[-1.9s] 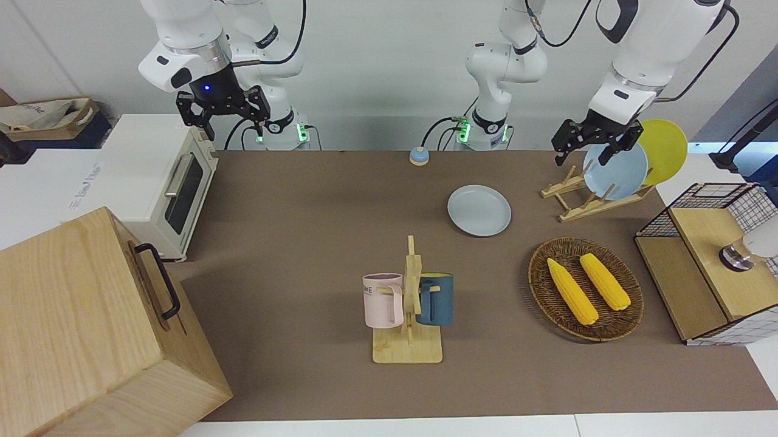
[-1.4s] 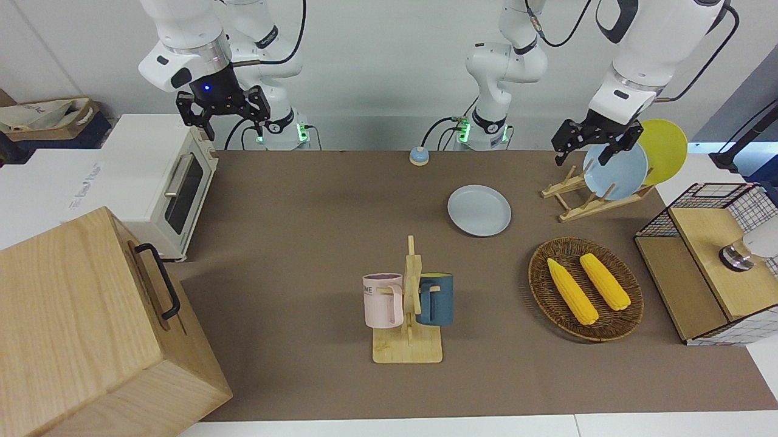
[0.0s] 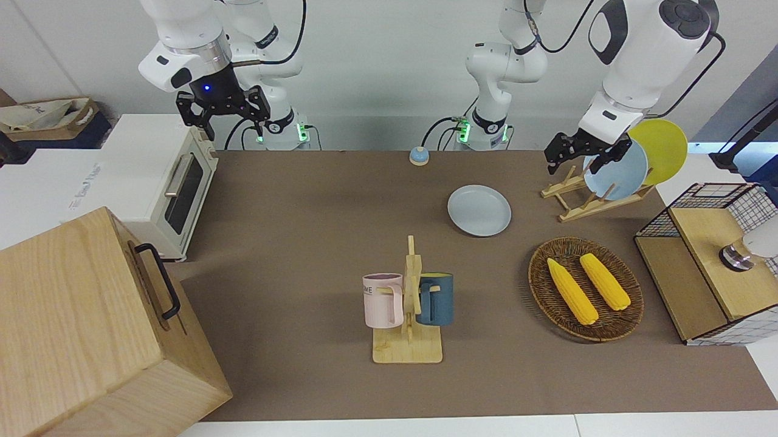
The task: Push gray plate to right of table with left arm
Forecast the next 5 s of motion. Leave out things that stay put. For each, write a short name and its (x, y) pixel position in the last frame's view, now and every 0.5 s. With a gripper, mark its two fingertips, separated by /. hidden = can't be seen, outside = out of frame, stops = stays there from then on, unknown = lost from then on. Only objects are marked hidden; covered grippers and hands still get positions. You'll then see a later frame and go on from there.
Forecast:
right gripper: (551, 174)/(592, 172) (544, 180)/(585, 179) (537, 194)/(576, 192) (532, 197)/(570, 196) (529, 199)/(565, 198) (524, 202)/(560, 201) (517, 205)/(551, 205) (512, 208)/(545, 208) (506, 211)/(539, 210) (503, 213)/(534, 212) (503, 216)/(530, 215)

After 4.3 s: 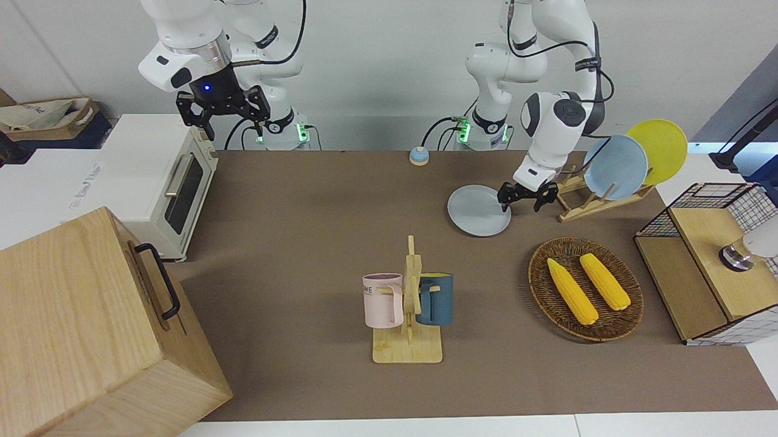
gray plate: (479, 210) (479, 210) (479, 210) (479, 210) (480, 212) (478, 218) (465, 217) (448, 216) (432, 215) (414, 214) (405, 215)
right gripper: (503, 212)/(536, 211) (503, 215)/(532, 214) (502, 217)/(527, 216) (502, 218)/(524, 218) (504, 218)/(521, 218) (505, 218)/(509, 218) (493, 217)/(496, 217) (476, 214)/(479, 214) (458, 212)/(462, 212) (441, 210)/(445, 210) (432, 210)/(436, 210)

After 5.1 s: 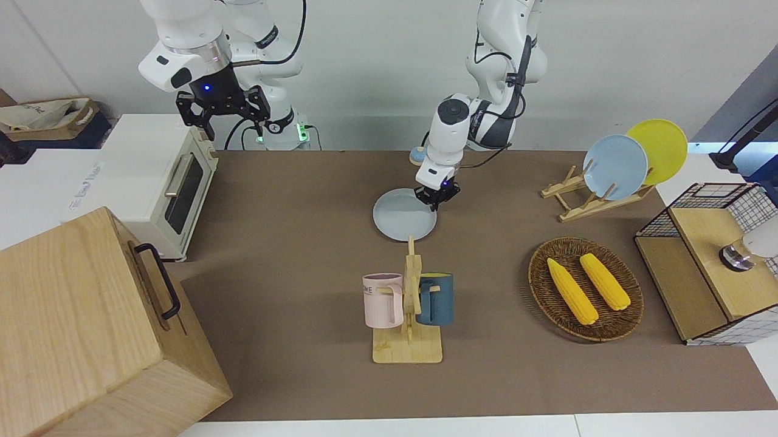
gray plate: (405, 215) (382, 218) (361, 220) (350, 220) (344, 220) (333, 220) (324, 220) stops
right gripper: (432, 210)/(435, 210) (408, 212)/(412, 212) (388, 214)/(391, 214) (377, 214)/(380, 214) (371, 214)/(375, 214) (361, 213)/(364, 213) (350, 214)/(358, 212) (344, 216)/(361, 212) (340, 217)/(368, 210) (341, 217)/(373, 208) (381, 213)/(416, 203)

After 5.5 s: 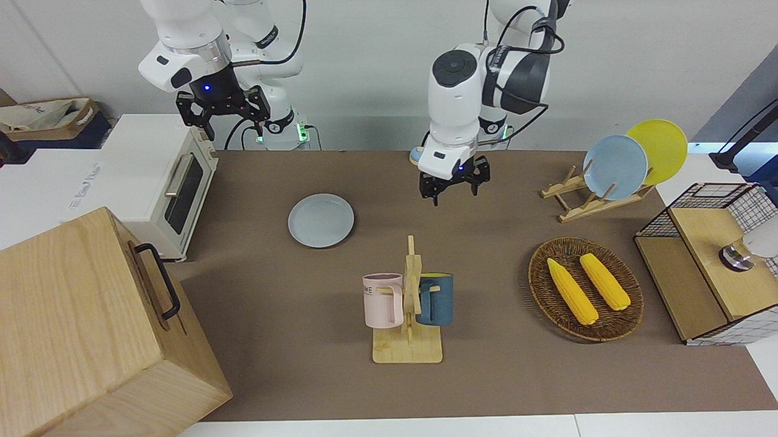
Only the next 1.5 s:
right gripper: (436, 206)/(475, 195) (540, 193)/(581, 182) (552, 187)/(593, 179) (557, 182)/(598, 177)

